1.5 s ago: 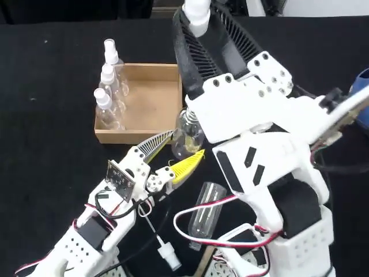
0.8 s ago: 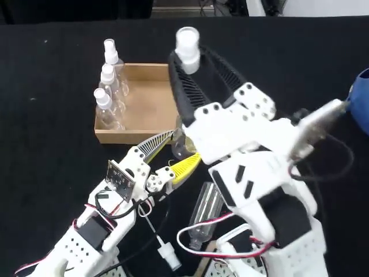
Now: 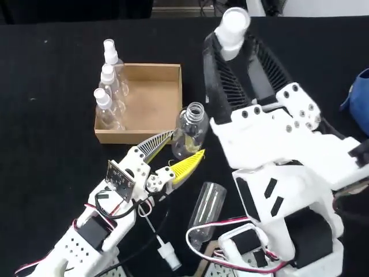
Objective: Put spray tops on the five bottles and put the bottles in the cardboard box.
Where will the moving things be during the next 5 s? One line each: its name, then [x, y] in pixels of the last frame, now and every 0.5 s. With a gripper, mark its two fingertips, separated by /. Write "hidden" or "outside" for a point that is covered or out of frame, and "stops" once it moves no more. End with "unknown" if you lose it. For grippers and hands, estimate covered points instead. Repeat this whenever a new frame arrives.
white spray top: [232, 36] [231, 34] [230, 32] [229, 31] [224, 38] [228, 49] [213, 57] [201, 77] [198, 107] [184, 122] [175, 131]
right gripper: [210, 34]/[246, 32] [211, 32]/[244, 29] [211, 29]/[243, 26] [210, 27]/[241, 24] [205, 35]/[238, 31] [208, 47]/[242, 42] [195, 55]/[226, 50] [187, 73]/[213, 66] [186, 105]/[212, 93] [176, 130]/[202, 114] [167, 150]/[206, 127]

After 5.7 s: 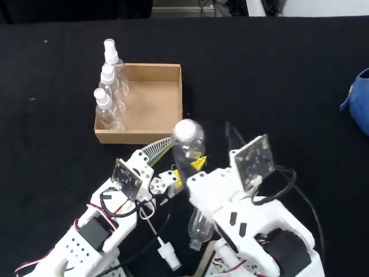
white spray top: [186, 132] [197, 119] [197, 119] [186, 129] [191, 124] [206, 109] [213, 76] [185, 54] [168, 54] [163, 55] [161, 60]
clear plastic bottle: [189, 141] [193, 138] [193, 138] [189, 139] [193, 139] [207, 126] [210, 90] [183, 69] [168, 70] [164, 71] [163, 76]
left gripper: [176, 137]/[206, 156] [178, 136]/[206, 156] [177, 136]/[206, 156] [176, 136]/[206, 155] [177, 136]/[212, 164] [179, 136]/[217, 171] [182, 143]/[212, 171] [150, 150]/[167, 159] [93, 148]/[105, 149] [84, 150]/[90, 149] [84, 150]/[89, 149]
right gripper: [174, 145]/[227, 122] [180, 140]/[234, 119] [175, 136]/[226, 114] [171, 138]/[200, 119] [176, 135]/[205, 117] [190, 118]/[221, 104] [195, 83]/[227, 73] [168, 64]/[197, 56] [155, 64]/[181, 57] [151, 66]/[175, 59] [149, 69]/[173, 63]

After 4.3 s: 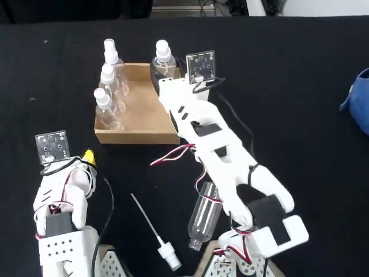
white spray top: [163, 53] [162, 58] [160, 63] [159, 69] [160, 69] [161, 58] [162, 60] stops
clear plastic bottle: [164, 69] [163, 74] [162, 78] [161, 83] [163, 83] [165, 78] [165, 80] stops
left gripper: [84, 150]/[90, 149] [84, 150]/[90, 149] [83, 150]/[89, 149] [83, 150]/[89, 149] [83, 150]/[89, 149] [83, 150]/[89, 149] [83, 150]/[89, 149] [83, 150]/[89, 149] [83, 150]/[89, 149] [83, 150]/[89, 149] [75, 149]/[81, 148]
right gripper: [151, 64]/[176, 57] [150, 68]/[174, 61] [148, 72]/[172, 66] [147, 76]/[171, 70] [148, 75]/[171, 69] [154, 75]/[176, 68] [155, 78]/[176, 71] [156, 81]/[176, 73] [184, 93]/[206, 88] [212, 106]/[236, 102] [208, 150]/[235, 152]

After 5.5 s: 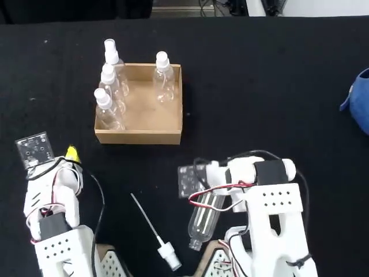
clear plastic bottle: [206, 215] [206, 217] [215, 207] [228, 189] [233, 181] [232, 179] [234, 165] [238, 141] [242, 144] stops
left gripper: [65, 147]/[71, 145] [61, 148]/[66, 146] [59, 148]/[65, 147] [59, 148]/[65, 147] [59, 148]/[65, 147] [59, 148]/[65, 147] [59, 148]/[65, 147] [59, 148]/[65, 147] [59, 148]/[65, 147] [59, 148]/[65, 147] [29, 109]/[34, 106]
right gripper: [195, 203]/[227, 211] [198, 207]/[219, 222] [210, 197]/[221, 216] [229, 178]/[228, 199] [238, 171]/[229, 191] [240, 170]/[227, 189] [244, 159]/[226, 172] [250, 141]/[226, 145] [254, 143]/[230, 146] [257, 142]/[229, 145] [253, 145]/[228, 152]

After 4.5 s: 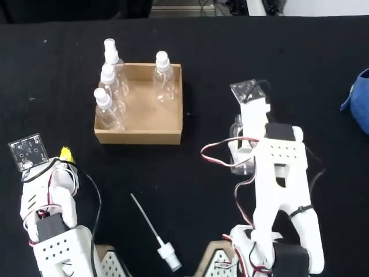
white spray top: [162, 244] [162, 244] [162, 244] [162, 244] [162, 244] [162, 244] [162, 244] [164, 241] [174, 232] [174, 232] hidden
left gripper: [59, 148]/[65, 147] [29, 109]/[34, 106] [0, 69]/[4, 66] [5, 37]/[11, 35] outside outside outside outside [0, 154]/[7, 148] [0, 160]/[10, 150] [0, 159]/[12, 149]
right gripper: [257, 142]/[229, 145] [253, 145]/[228, 152] [250, 147]/[227, 158] [240, 152]/[223, 163] [201, 176]/[187, 189] [156, 203]/[142, 220] [155, 207]/[141, 223] [162, 206]/[147, 219] [176, 191]/[160, 207] [182, 216]/[167, 232] [181, 220]/[169, 234]

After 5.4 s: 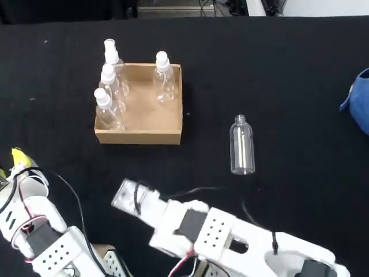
white spray top: hidden hidden hidden [189, 210] [192, 205] [209, 191] [267, 159] [305, 150] [308, 158] [307, 160] [307, 161]
left gripper: [0, 158]/[13, 148] [0, 158]/[13, 148] [0, 158]/[13, 148] [0, 158]/[13, 148] [0, 158]/[13, 148] [0, 158]/[15, 147] [8, 154]/[27, 142] [18, 151]/[37, 139] [20, 150]/[39, 138] stops
right gripper: [180, 223]/[170, 236] [187, 224]/[181, 232] [197, 212]/[191, 220] [200, 213]/[194, 220] [204, 207]/[198, 215] [222, 193]/[216, 201] [278, 166]/[270, 171] [309, 160]/[300, 156] [309, 165]/[300, 157] [311, 167]/[299, 156] [310, 158]/[295, 145]

